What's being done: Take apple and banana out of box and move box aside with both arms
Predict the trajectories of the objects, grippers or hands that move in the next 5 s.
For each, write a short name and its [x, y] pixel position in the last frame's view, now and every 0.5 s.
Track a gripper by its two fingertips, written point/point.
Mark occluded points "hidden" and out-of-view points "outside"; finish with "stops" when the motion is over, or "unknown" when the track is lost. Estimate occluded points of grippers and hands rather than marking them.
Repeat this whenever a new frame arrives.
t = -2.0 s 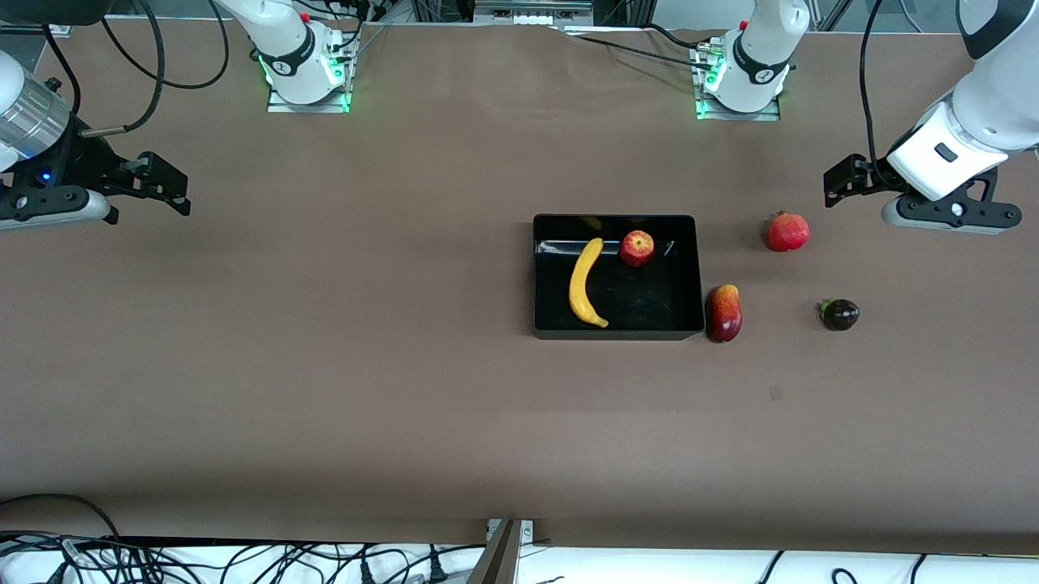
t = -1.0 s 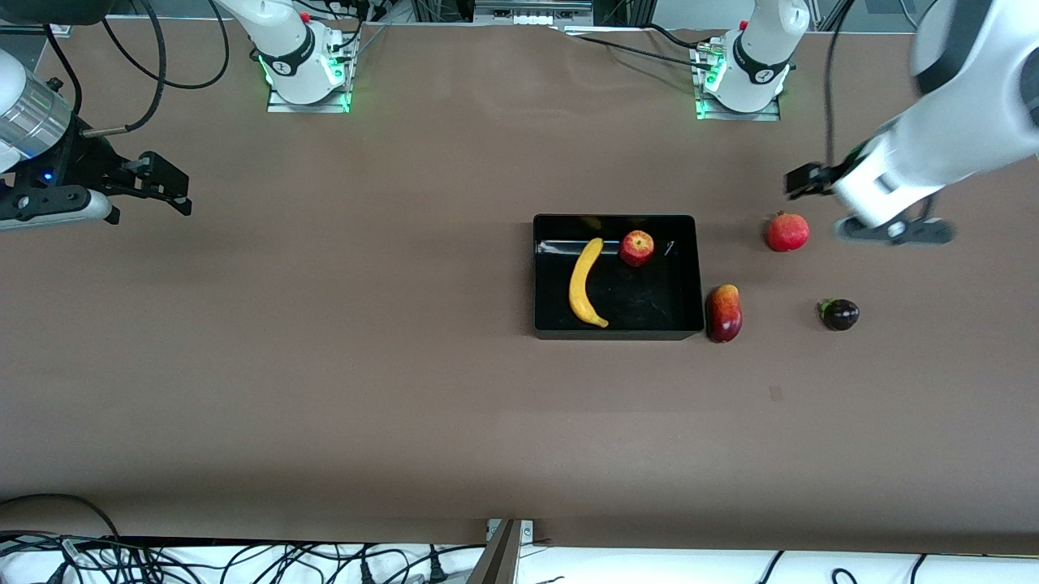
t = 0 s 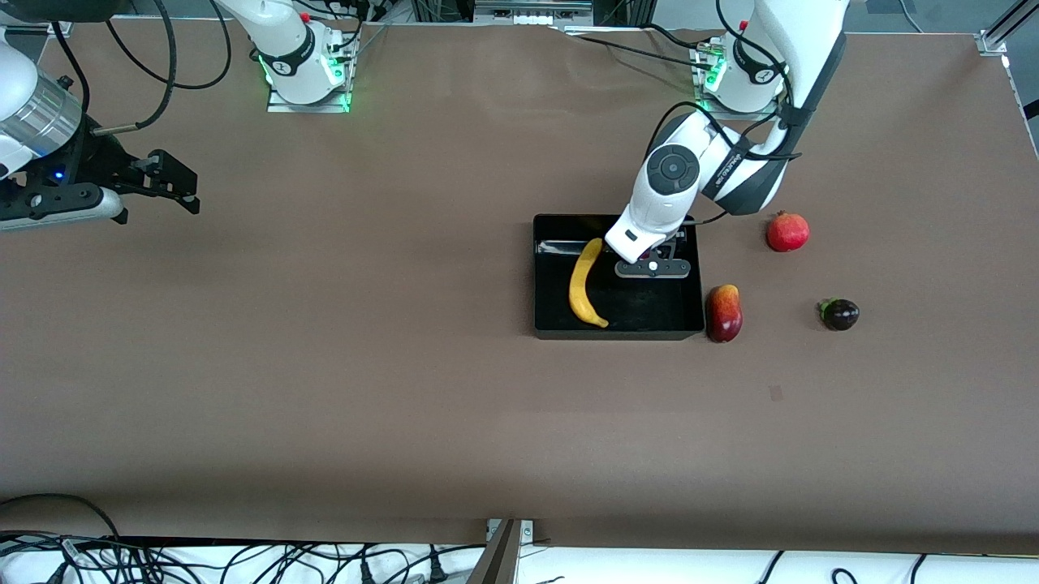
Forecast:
yellow banana: [584, 284] [584, 284] [584, 284] [584, 284] [584, 284] [584, 284] [584, 284] [585, 284] [585, 284] [596, 283] [643, 290]
robot's left gripper: [618, 254]/[661, 254] [623, 254]/[657, 255] [643, 259]/[674, 259] [744, 242]/[779, 251] [728, 247]/[756, 259] [724, 244]/[761, 259] [706, 232]/[755, 240] [590, 260]/[635, 259] [563, 271]/[604, 272] [575, 276]/[600, 278] [612, 285]/[627, 284]
robot's right gripper: [128, 218]/[194, 209] [128, 218]/[194, 209] [128, 218]/[194, 209] [129, 218]/[195, 209] [146, 217]/[211, 206] [154, 217]/[219, 204] [153, 217]/[218, 205] [152, 217]/[218, 205] [152, 217]/[218, 205] [151, 217]/[217, 204] [161, 203]/[224, 191]

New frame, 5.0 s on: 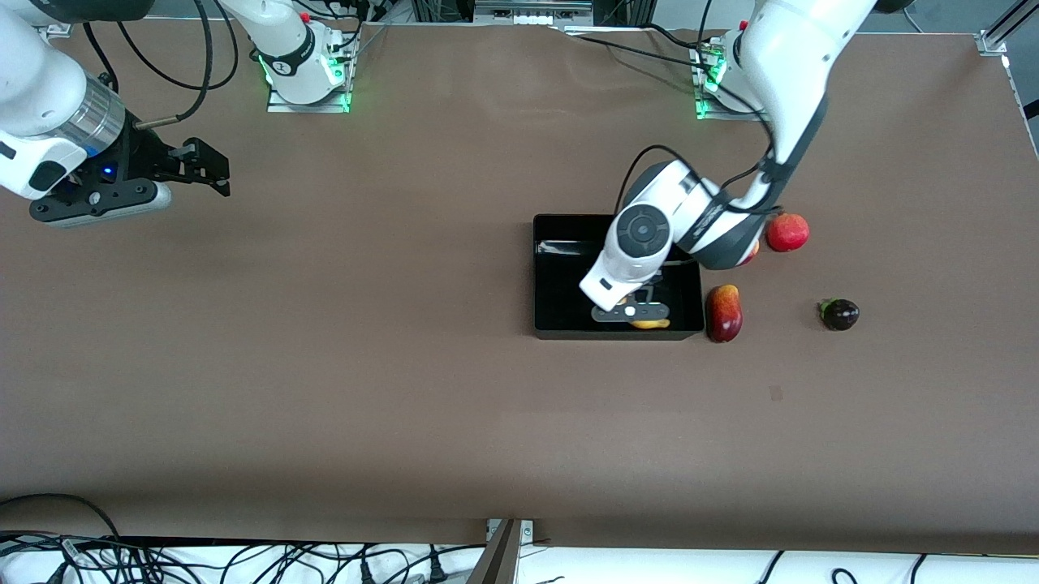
yellow banana: [640, 290] [702, 291] [770, 303] [783, 322] stops
black rectangular box: [619, 277] [619, 277] [619, 277] [619, 277] [619, 277] [603, 280] [544, 292] [398, 302] [336, 301] [313, 301] [307, 302]
robot's left gripper: [609, 285]/[624, 284] [666, 281]/[684, 280] [770, 298]/[786, 304] [771, 308]/[788, 316] [771, 301]/[812, 322] [794, 271]/[846, 287] [835, 248]/[898, 253] [856, 213]/[923, 213] stops
robot's right gripper: [161, 204]/[224, 192] [245, 223]/[303, 208] [410, 247]/[461, 243] [526, 242]/[570, 243] [522, 253]/[564, 252] [526, 267]/[536, 267] [464, 290]/[467, 289] [297, 308]/[300, 308] [251, 309]/[253, 308] [231, 300]/[233, 300] [211, 307]/[234, 304]

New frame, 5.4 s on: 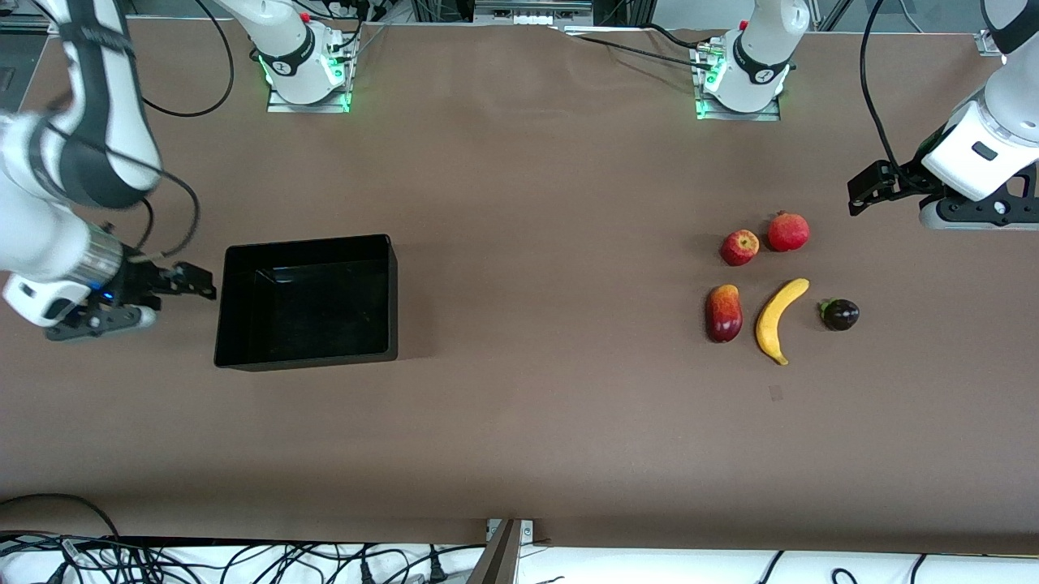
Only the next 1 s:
robot's right gripper: [163, 304]/[212, 295] [127, 252]/[185, 235] [130, 202]/[191, 187]

